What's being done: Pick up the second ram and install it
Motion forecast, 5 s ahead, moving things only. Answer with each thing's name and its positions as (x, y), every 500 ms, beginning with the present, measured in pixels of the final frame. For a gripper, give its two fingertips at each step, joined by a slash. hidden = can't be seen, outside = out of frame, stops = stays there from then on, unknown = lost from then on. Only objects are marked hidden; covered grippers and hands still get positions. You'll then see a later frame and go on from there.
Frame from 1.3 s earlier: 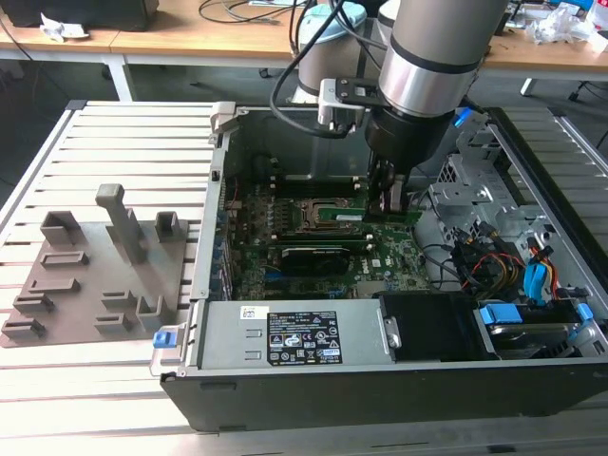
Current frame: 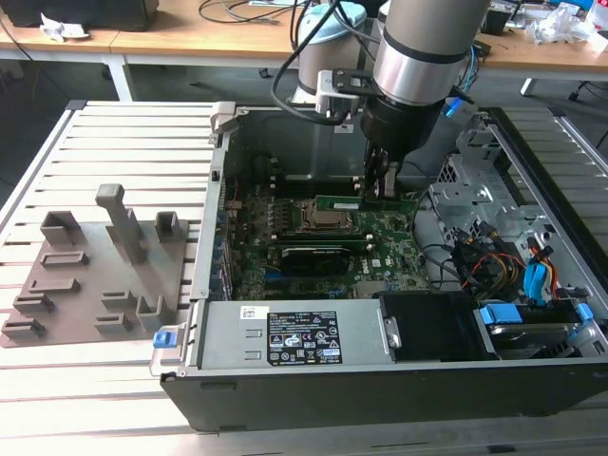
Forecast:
green RAM stick: (366, 204) (359, 207) (353, 209) (346, 212) (341, 214) (340, 212) (340, 213) (339, 214) (335, 218) (332, 221) (329, 225)
robot gripper: (381, 206)/(380, 200) (374, 209)/(373, 203) (367, 211)/(366, 205) (361, 214)/(360, 208) (355, 216)/(354, 210) (354, 214)/(353, 208) (353, 215)/(352, 209) (352, 216)/(351, 211) (347, 220)/(347, 214) (343, 223)/(343, 217) (339, 226)/(339, 221)

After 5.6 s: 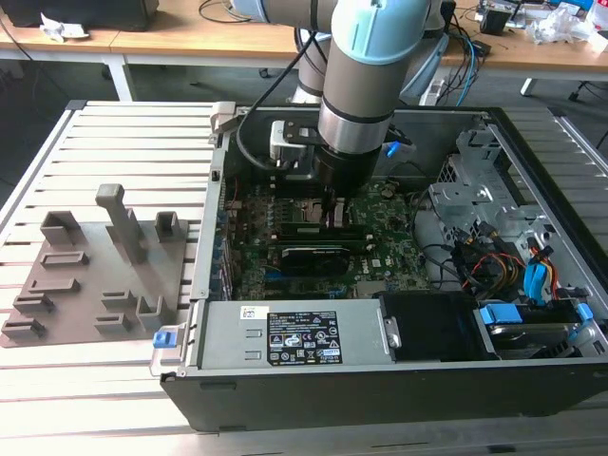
robot gripper: (333, 231)/(333, 225) (332, 232)/(332, 227) (332, 234)/(332, 228) (332, 236)/(332, 229) (333, 231)/(333, 223) (333, 226)/(333, 217) (334, 221)/(334, 210) (335, 216)/(335, 204) (335, 213)/(335, 202) (342, 213)/(341, 204) (352, 216)/(351, 208)

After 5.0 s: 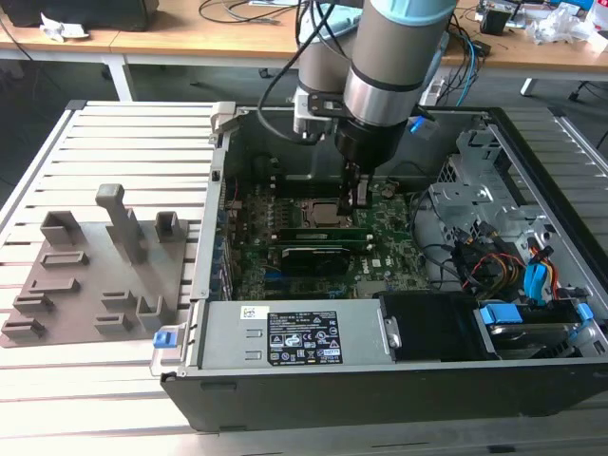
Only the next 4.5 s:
robot gripper: (352, 216)/(351, 208) (366, 221)/(365, 216) (370, 229)/(369, 224) (362, 231)/(361, 227) (349, 232)/(348, 227) (328, 233)/(328, 228) (313, 232)/(313, 228) (319, 226)/(319, 221) (325, 220)/(325, 214) (329, 216)/(329, 210)

